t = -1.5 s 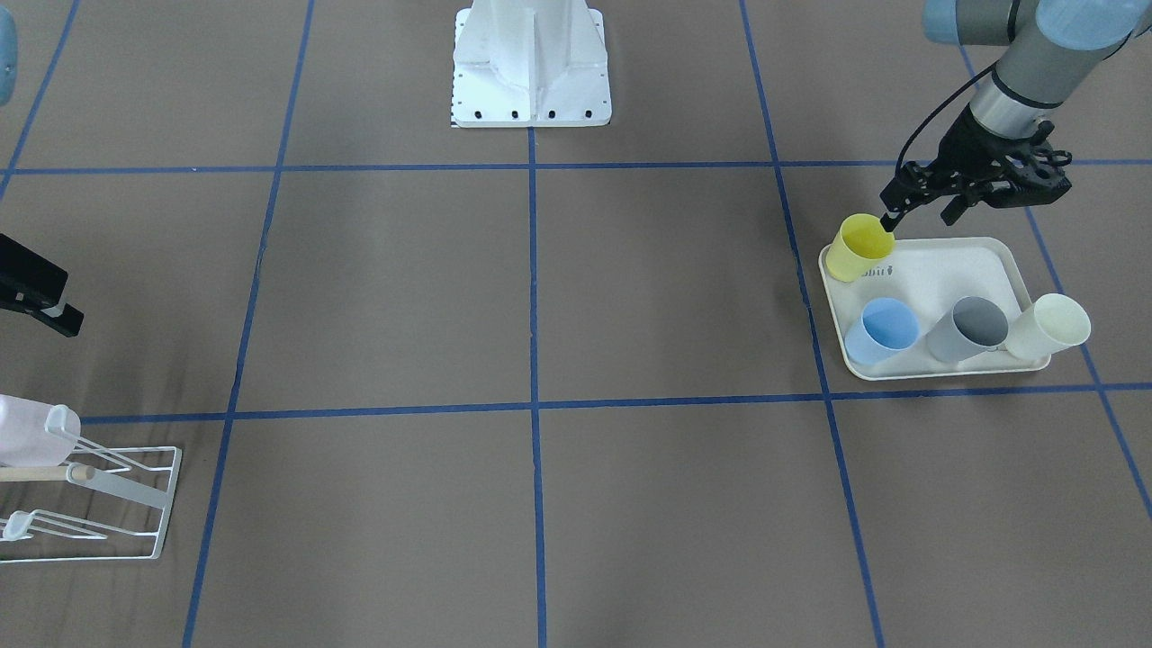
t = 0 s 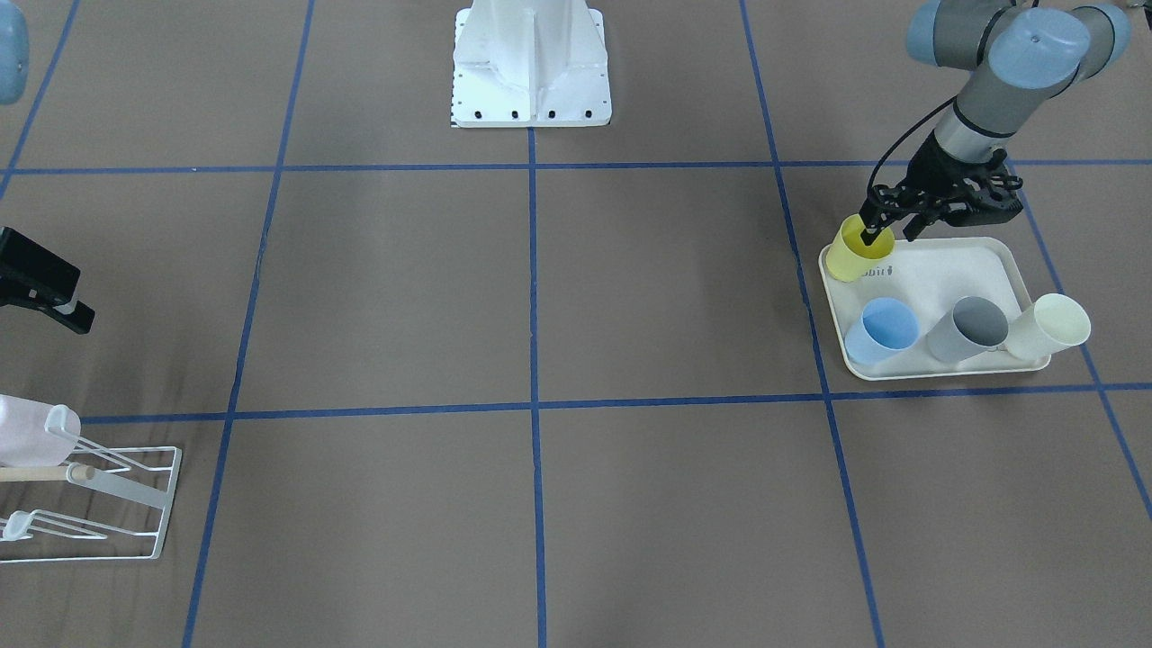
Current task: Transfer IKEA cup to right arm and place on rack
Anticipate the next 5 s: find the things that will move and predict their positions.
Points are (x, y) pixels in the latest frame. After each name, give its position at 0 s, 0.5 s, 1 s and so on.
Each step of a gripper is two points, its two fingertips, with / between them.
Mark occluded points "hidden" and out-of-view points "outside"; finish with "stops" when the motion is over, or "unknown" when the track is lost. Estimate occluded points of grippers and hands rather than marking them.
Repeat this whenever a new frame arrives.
yellow cup: (859, 247) (891, 232) (923, 218) (955, 203) (907, 210) (850, 220) (794, 230) (744, 188) (697, 135) (670, 87) (638, 66)
robot's left gripper: (910, 236)/(864, 240) (884, 241)/(880, 242) (911, 210)/(910, 210) (972, 192)/(970, 193) (1043, 225)/(1041, 226) (971, 245)/(970, 245) (819, 229)/(818, 228) (742, 203)/(742, 202) (702, 146)/(703, 145) (673, 100)/(674, 99) (639, 65)/(640, 64)
robot's right gripper: (82, 321)/outside (84, 322)/outside (91, 317)/outside (90, 320)/outside (124, 304)/(27, 311) (156, 303)/(78, 309) (200, 273)/(151, 289) (251, 245)/(226, 274) (309, 186)/(296, 227) (384, 120)/(387, 171) (432, 74)/(442, 131)

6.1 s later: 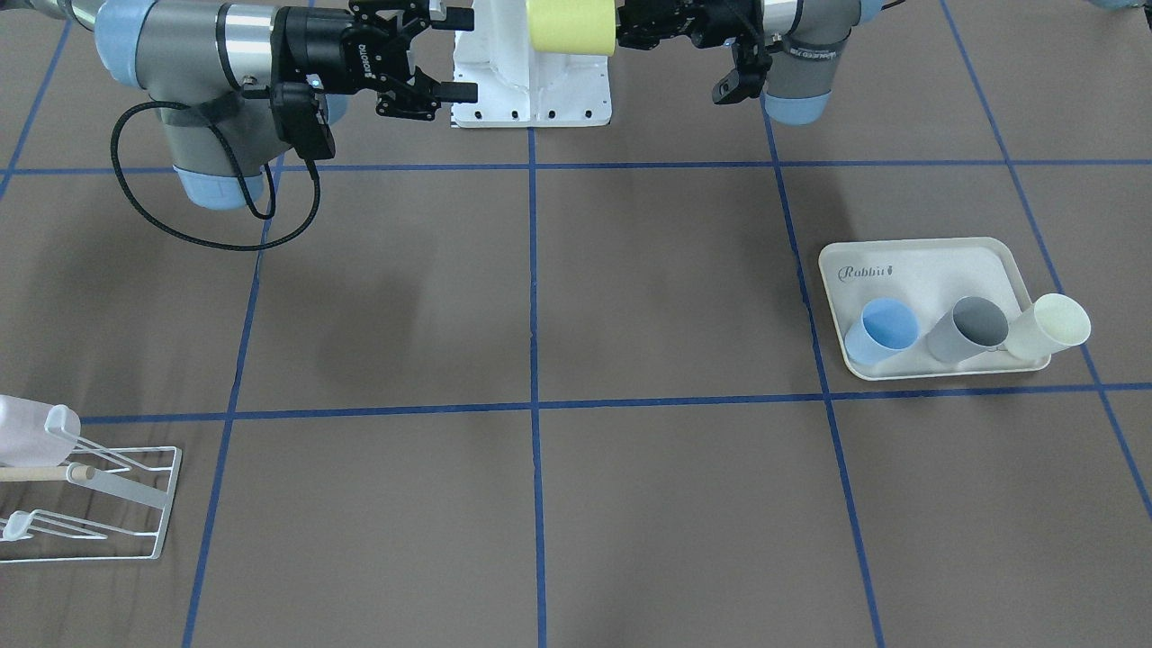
yellow cup: (571, 22) (553, 25) (539, 27) (536, 28) (532, 29) (529, 29) (525, 29) stops
robot's left gripper: (580, 31)/(580, 30) (563, 33)/(564, 32) (550, 37)/(550, 36) (547, 38)/(547, 37) (545, 37)/(545, 36) (540, 34)/(540, 34) (538, 37)/(538, 36) (536, 38)/(536, 37) (533, 46)/(533, 45) stops
robot's right gripper: (480, 26)/(481, 93) (486, 20)/(488, 89) (496, 12)/(497, 82) (498, 11)/(498, 81) (499, 10)/(499, 78) (499, 8)/(500, 77) (500, 7)/(501, 76) (503, 7)/(503, 76) (507, 12)/(507, 73) (509, 19)/(509, 73) (509, 28)/(508, 75)

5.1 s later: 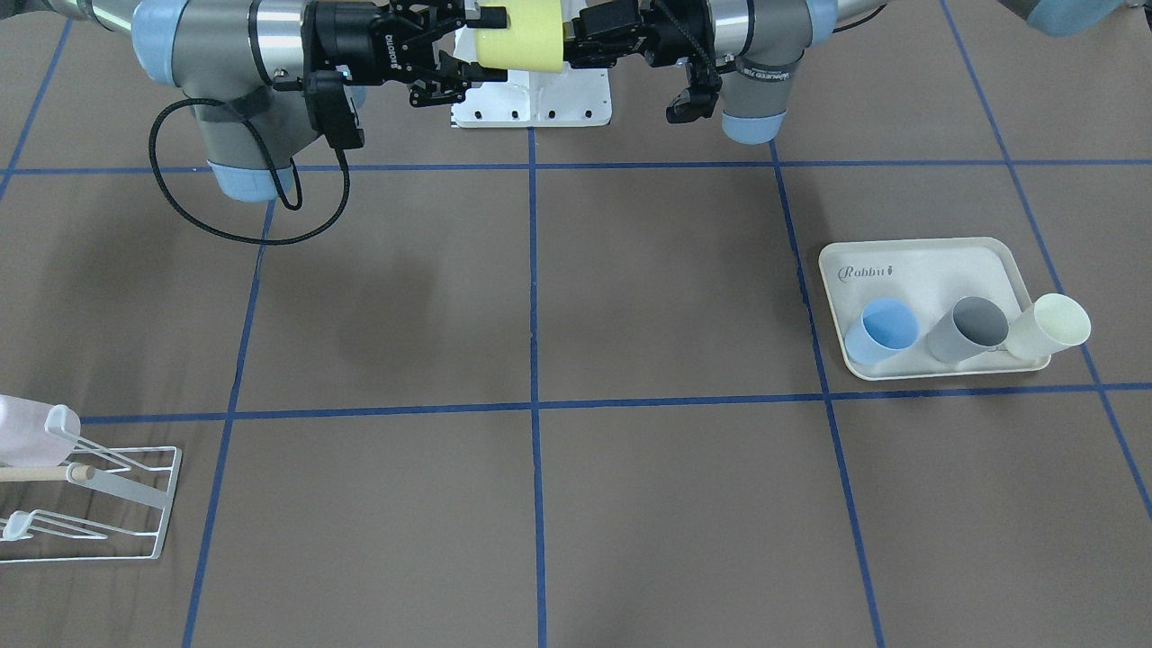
yellow cup: (518, 34) (496, 56) (474, 77) (400, 124) (310, 180) (233, 230) (203, 265) (173, 299) (133, 315) (87, 322) (62, 313)
robot's left gripper: (534, 53)/(537, 38) (547, 64)/(556, 32) (565, 87)/(578, 52) (584, 127)/(595, 91) (585, 149)/(586, 112) (607, 188)/(593, 145) (657, 187)/(609, 145) (744, 227)/(680, 198) (783, 241)/(716, 215) (808, 251)/(738, 228) (867, 267)/(789, 251)
robot's right gripper: (509, 28)/(508, 76) (503, 31)/(502, 79) (465, 65)/(465, 112) (380, 133)/(374, 178) (291, 183)/(274, 221) (216, 221)/(192, 251) (189, 255)/(161, 278) (156, 293)/(128, 307) (106, 347)/(71, 360) (63, 345)/(3, 358) (77, 289)/(10, 297)

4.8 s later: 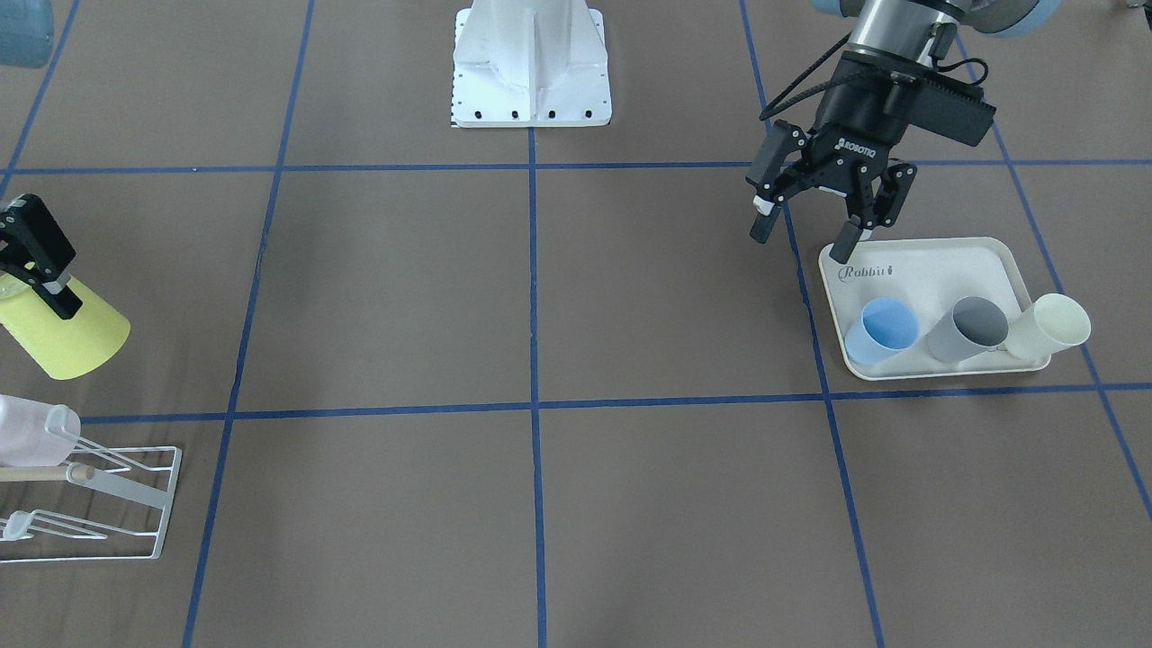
yellow cup: (61, 326) (63, 295) (65, 266) (54, 312) (43, 350) (33, 375) (23, 400) (42, 405) (50, 406) (49, 409) (47, 421)
robot's left gripper: (837, 261)/(763, 242) (899, 271)/(817, 260) (975, 269)/(888, 261) (1000, 272)/(911, 265) stops
robot's right gripper: (67, 308)/outside (81, 270)/(13, 276) (75, 258)/(4, 262) (63, 304)/outside (51, 350)/outside (25, 390)/outside (18, 399)/outside (53, 398)/outside (58, 400)/outside (55, 402)/outside (53, 418)/outside

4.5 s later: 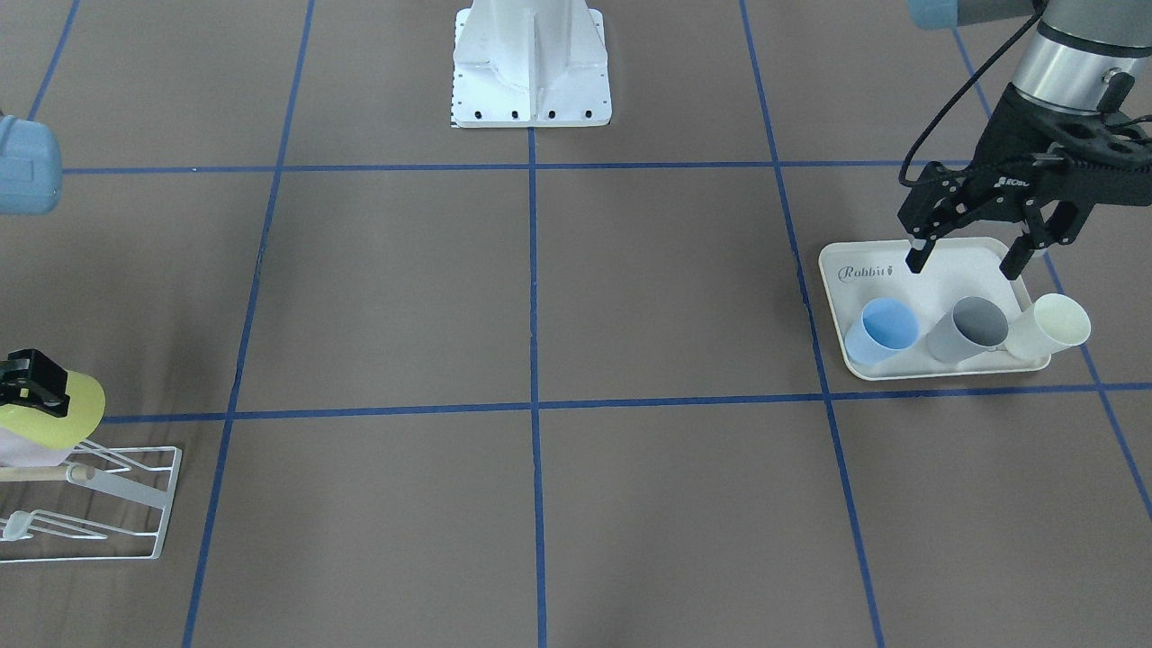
yellow cup: (49, 409) (47, 421) (48, 423) (49, 423) (56, 419) (63, 416) (66, 418) (79, 422) stops
robot's left gripper: (1002, 275)/(915, 267) (1002, 274)/(914, 267) (1000, 274)/(912, 266) (999, 273)/(912, 266) (1000, 272)/(912, 264) (999, 272)/(911, 264) (998, 271)/(910, 263) (998, 272)/(911, 264) (999, 272)/(912, 264) (1025, 274)/(938, 267) (1107, 279)/(1021, 272)
robot's right gripper: (55, 402)/outside (53, 418)/outside (50, 419)/outside (53, 419)/outside (56, 419)/outside (75, 416)/(8, 424) (74, 417)/(8, 425) (75, 419)/(4, 427) (81, 420)/outside (83, 411)/outside (107, 373)/(6, 386)

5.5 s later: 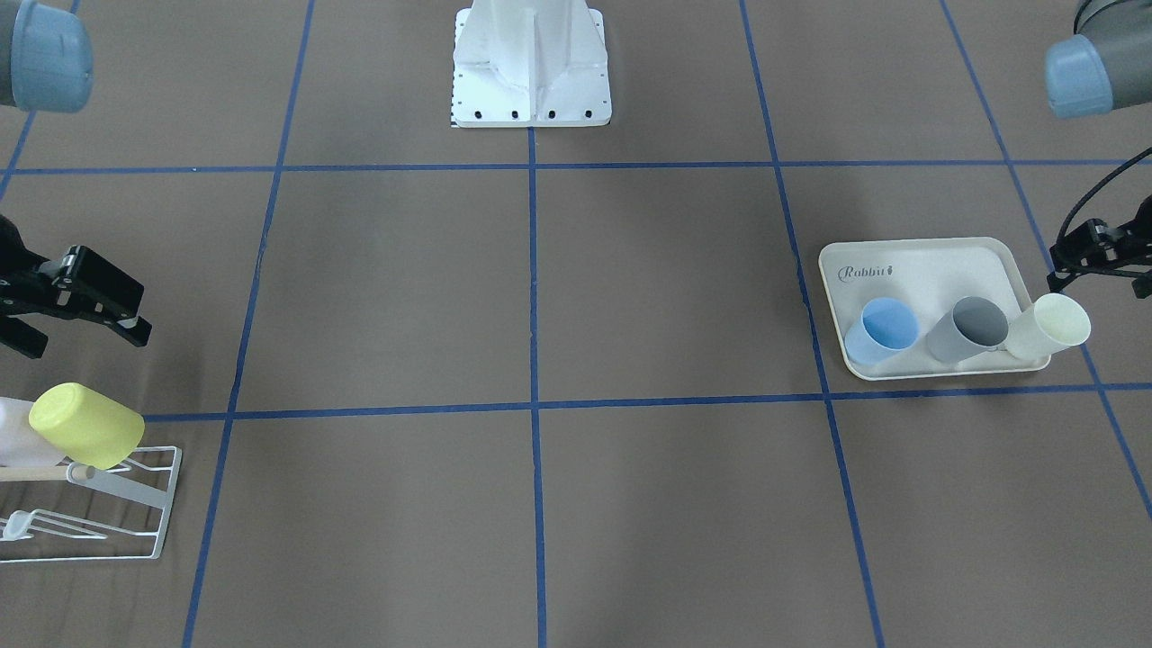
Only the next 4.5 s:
robot's left gripper: (1143, 296)/(1065, 289) outside/(1100, 320) outside/(1104, 328) outside/(1101, 325) (1140, 327)/(1081, 324) (1114, 326)/(1057, 322) (1088, 327)/(1054, 323) (1062, 320)/(1060, 319) (1144, 320)/(1143, 320) outside
robot's right gripper: (155, 322)/(60, 331) (216, 279)/(126, 286) (242, 259)/(154, 266) (243, 258)/(156, 265) (243, 258)/(155, 265) (249, 253)/(161, 261) (251, 250)/(163, 259) (252, 251)/(165, 259) (250, 250)/(163, 258) (255, 239)/(167, 249)

